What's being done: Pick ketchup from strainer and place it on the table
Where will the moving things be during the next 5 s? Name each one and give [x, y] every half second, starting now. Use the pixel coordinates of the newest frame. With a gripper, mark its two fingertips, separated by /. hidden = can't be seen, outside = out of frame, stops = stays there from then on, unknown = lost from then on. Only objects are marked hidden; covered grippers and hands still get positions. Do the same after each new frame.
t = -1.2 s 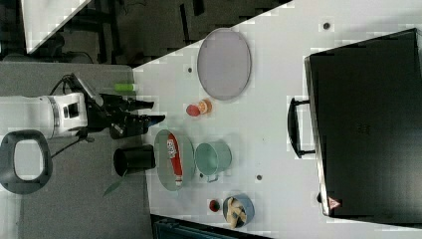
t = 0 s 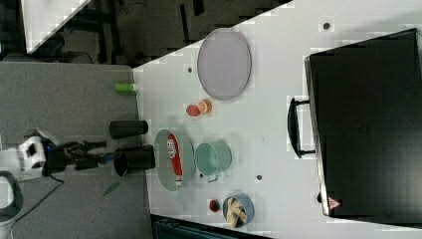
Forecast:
red ketchup bottle: [174, 157] [174, 157] [174, 157] [174, 157] [175, 157] [175, 157] [163, 156] [148, 156] [136, 155] [151, 133] [179, 117]
black robot gripper: [106, 143]/[117, 155] [117, 172]/[123, 174] [130, 169]/[136, 169] [159, 161]/[163, 162] [172, 158]/[176, 159] [176, 158]/[180, 159] [165, 160]/[170, 161] [152, 161]/[158, 162] [140, 159]/[146, 159] [156, 138]/[162, 137] [186, 123]/[192, 122]

